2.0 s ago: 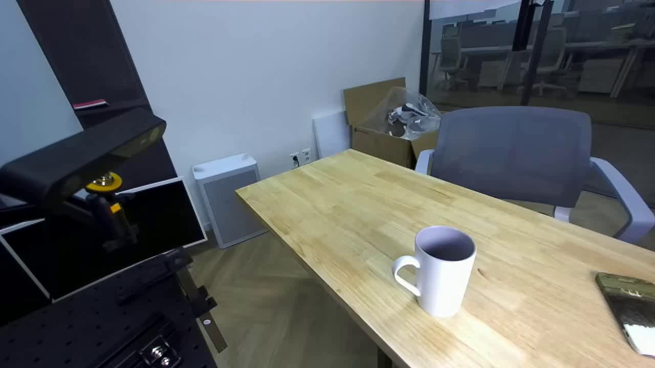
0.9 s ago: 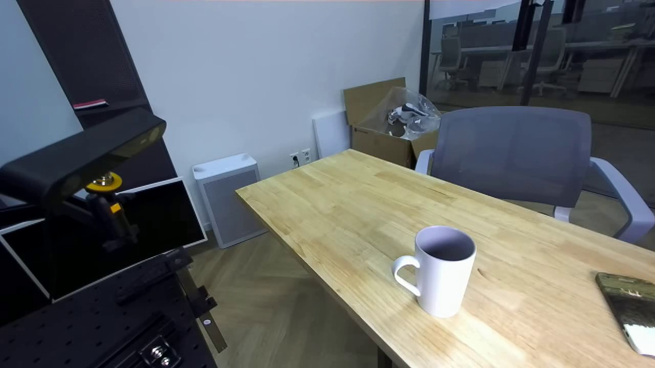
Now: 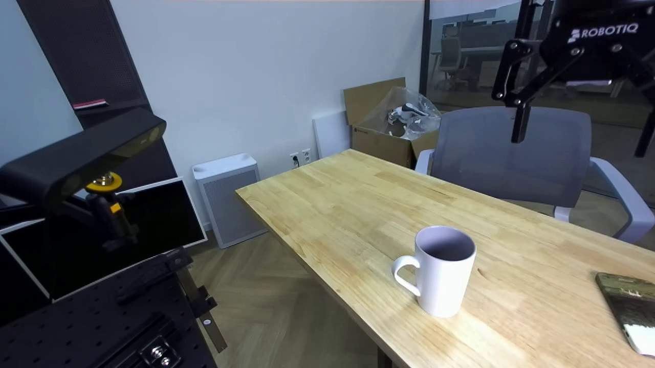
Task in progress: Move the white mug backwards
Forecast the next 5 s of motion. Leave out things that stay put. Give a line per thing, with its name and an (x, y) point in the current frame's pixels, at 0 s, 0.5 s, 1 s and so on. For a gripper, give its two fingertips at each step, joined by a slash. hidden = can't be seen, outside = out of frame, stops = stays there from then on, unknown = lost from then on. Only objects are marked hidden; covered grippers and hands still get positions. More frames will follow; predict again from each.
gripper: (632, 155)/(521, 142) (574, 181)/(483, 166) (561, 204)/(472, 186) (563, 204)/(473, 187) (557, 223)/(472, 203) (548, 246)/(470, 223) (535, 264)/(463, 239) (525, 269)/(458, 244) (521, 263)/(458, 239) (507, 273)/(448, 248) (496, 276)/(456, 258)

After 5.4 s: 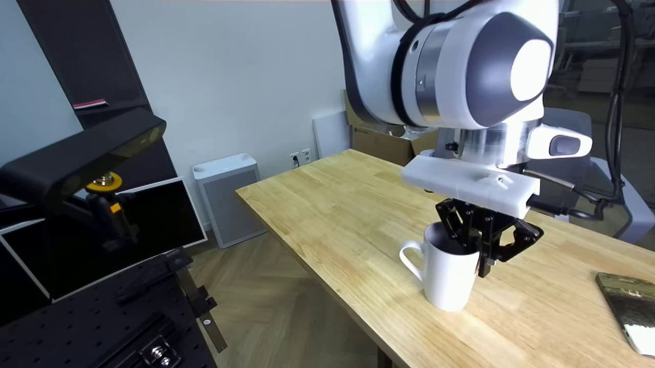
white mug: (447, 266) (454, 265) (461, 265) (472, 251) (469, 245) (483, 236) (491, 229) (496, 223) (494, 215) stops
gripper: (484, 274)/(469, 266) (484, 274)/(478, 271) (490, 266)/(483, 263) (502, 247)/(495, 244) (496, 242)/(489, 240) (513, 232)/(506, 230) (520, 228)/(514, 226) (526, 223)/(520, 221) (517, 214)/(511, 212) stops

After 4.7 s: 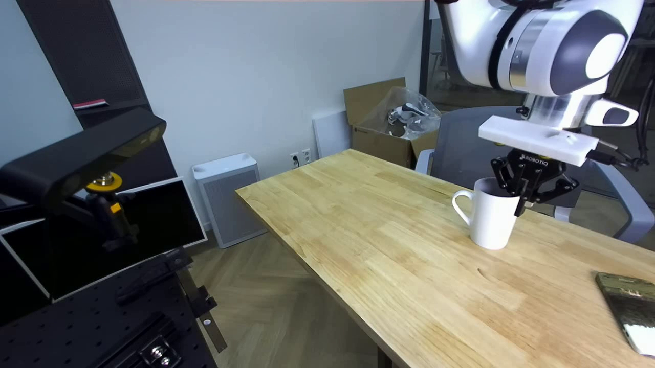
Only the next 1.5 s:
gripper: (517, 215)/(511, 212) (523, 218)/(506, 210) (544, 211)/(500, 196) (558, 188)/(505, 175)

